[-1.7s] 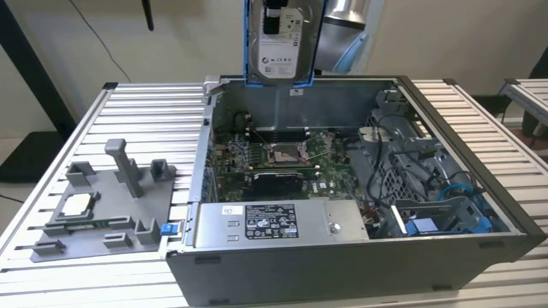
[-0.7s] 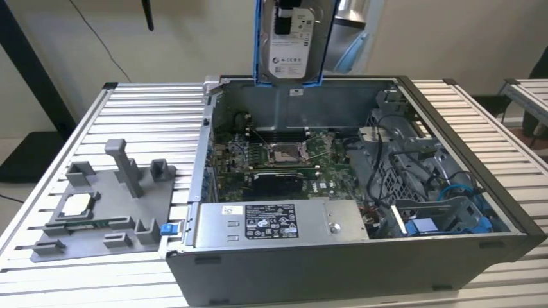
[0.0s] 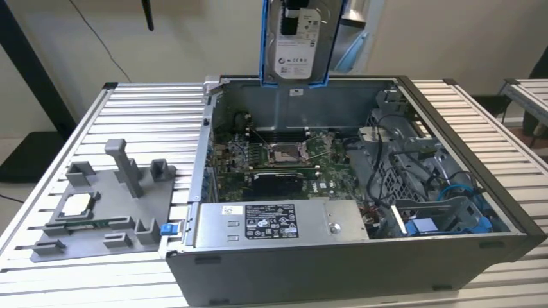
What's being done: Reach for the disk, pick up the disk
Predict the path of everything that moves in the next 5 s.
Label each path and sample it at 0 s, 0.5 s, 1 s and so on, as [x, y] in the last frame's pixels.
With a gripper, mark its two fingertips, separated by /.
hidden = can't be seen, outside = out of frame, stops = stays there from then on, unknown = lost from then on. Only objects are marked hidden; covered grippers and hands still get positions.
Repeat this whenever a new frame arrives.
hard disk in blue caddy: [299, 32] [304, 33] [312, 34] [321, 35] [330, 36] [339, 37] [346, 36] [351, 33] [356, 30] [362, 29] [367, 27]
gripper: [284, 34]/[284, 34] [289, 35]/[289, 35] [296, 37]/[296, 37] [305, 38]/[305, 38] [314, 38]/[314, 38] [323, 39]/[323, 39] [330, 38]/[330, 38] [335, 36]/[335, 36] [340, 30]/[340, 30] [345, 27]/[345, 27] [350, 26]/[350, 26]

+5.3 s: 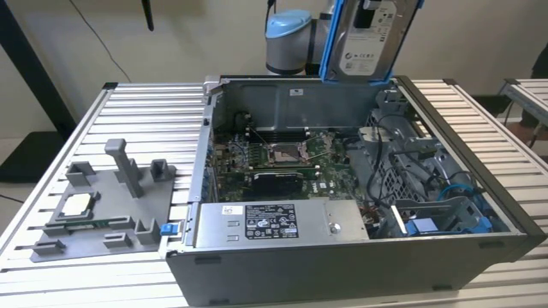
hard disk in blue caddy: [370, 26] [377, 26] [384, 27] [391, 28] [399, 30] [407, 32] [414, 35] [420, 37] stops
gripper: [355, 26]/[355, 26] [362, 26]/[362, 26] [369, 26]/[369, 26] [376, 27]/[376, 27] [385, 29]/[385, 29] [393, 31]/[393, 31] [400, 33]/[400, 33] [405, 35]/[405, 35] stops

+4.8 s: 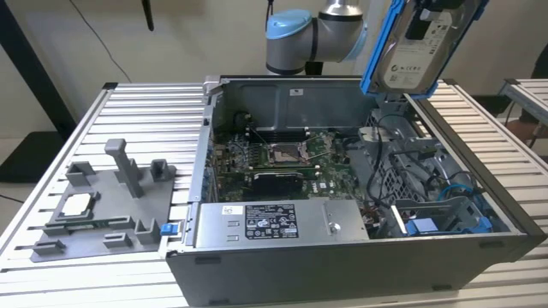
hard disk in blue caddy: [420, 38] [422, 40] [424, 42] [426, 44] [428, 46] [431, 49] [433, 51] [435, 54] [437, 57] [439, 60] [441, 63]
gripper: [406, 35]/[406, 35] [407, 36]/[407, 36] [409, 38]/[409, 38] [412, 41]/[412, 41] [414, 44]/[414, 44] [417, 46]/[417, 46] [419, 49]/[419, 49] [421, 52]/[421, 52] [423, 55]/[423, 55] [425, 58]/[425, 58] [427, 60]/[427, 60]

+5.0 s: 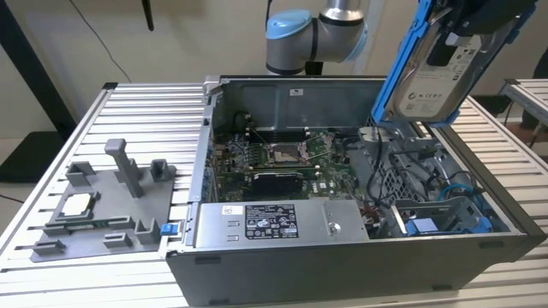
hard disk in blue caddy: [441, 63] [445, 73] [450, 83] [454, 92] [460, 102] [468, 110] [474, 120] [476, 131] [474, 140] [472, 147] [475, 150]
gripper: [427, 60]/[427, 60] [430, 65]/[430, 65] [436, 73]/[436, 73] [443, 86]/[443, 86] [447, 100]/[447, 100] [455, 108]/[455, 108] [462, 117]/[462, 117] [465, 129]/[465, 129] [463, 138]/[463, 138] [461, 145]/[461, 145] [461, 149]/[461, 149]

